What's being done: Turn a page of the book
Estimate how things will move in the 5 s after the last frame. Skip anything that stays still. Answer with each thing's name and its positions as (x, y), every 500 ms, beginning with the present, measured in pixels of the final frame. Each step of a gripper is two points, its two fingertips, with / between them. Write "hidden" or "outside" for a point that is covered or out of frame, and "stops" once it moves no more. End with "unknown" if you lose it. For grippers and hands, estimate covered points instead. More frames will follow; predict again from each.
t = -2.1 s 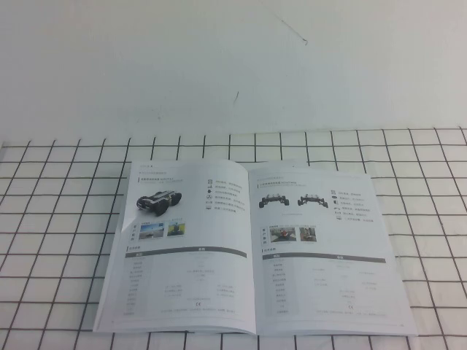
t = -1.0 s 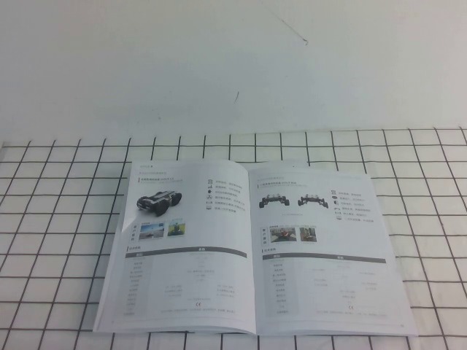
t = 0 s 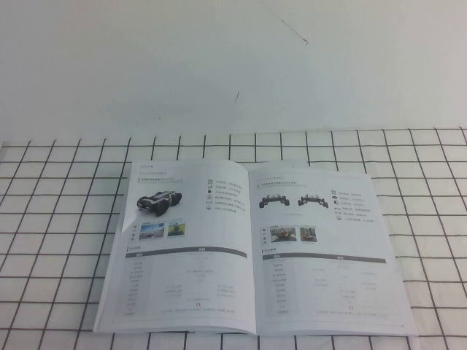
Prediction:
robot's left gripper: outside outside outside outside outside outside (5, 174)/(5, 174) (117, 236)/(117, 236) (159, 246)/(159, 246) (208, 235)/(208, 235) (193, 278)/(193, 278)
robot's right gripper: outside outside outside outside outside outside outside outside outside (427, 233)/(427, 233) (420, 226)/(437, 222)

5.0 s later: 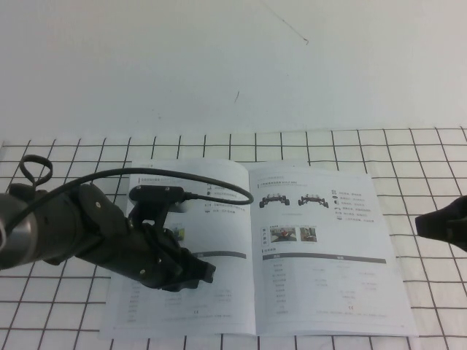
printed book page: (323, 249) (322, 249) (320, 246) (311, 236) (303, 225) (279, 221) (256, 217) (246, 217) (239, 213) (223, 219) (205, 232)
robot's left gripper: (193, 278)/(193, 278) (195, 286)/(195, 286) (195, 287)/(195, 287) (194, 287)/(194, 287) (194, 287)/(194, 287) (194, 287)/(194, 287) (194, 287)/(194, 287) (194, 287)/(194, 287) (205, 258)/(205, 258) (204, 124)/(204, 124) (182, 162)/(182, 162)
robot's right gripper: (420, 226)/(437, 222) (375, 240)/(394, 239) (373, 269)/(395, 268) (365, 268)/(386, 266) (336, 244)/(349, 243) (313, 227)/(320, 225) (270, 248)/(275, 238) (250, 247)/(258, 235) (250, 265)/(252, 262) (211, 296)/(211, 296) (222, 304)/(222, 304)

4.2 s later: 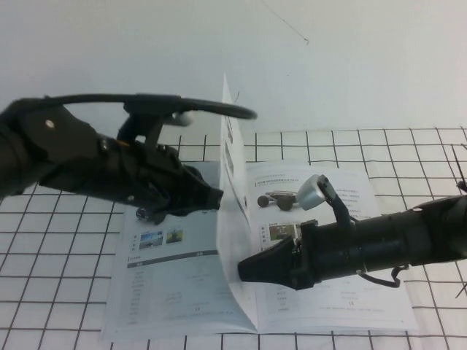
printed book page: (234, 211) (216, 224) (198, 237) (183, 249) stops
robot's left gripper: (213, 199)/(213, 199) (188, 128)/(188, 129) (191, 193)/(191, 193) (194, 264)/(194, 264) (198, 249)/(198, 249) (160, 136)/(160, 136) (92, 294)/(92, 294) (73, 307)/(73, 308) outside (8, 329)/(8, 329) outside
robot's right gripper: (242, 272)/(242, 271) (209, 295)/(209, 295) (222, 303)/(222, 303) (241, 269)/(241, 269) (427, 156)/(427, 156) outside outside outside outside stops

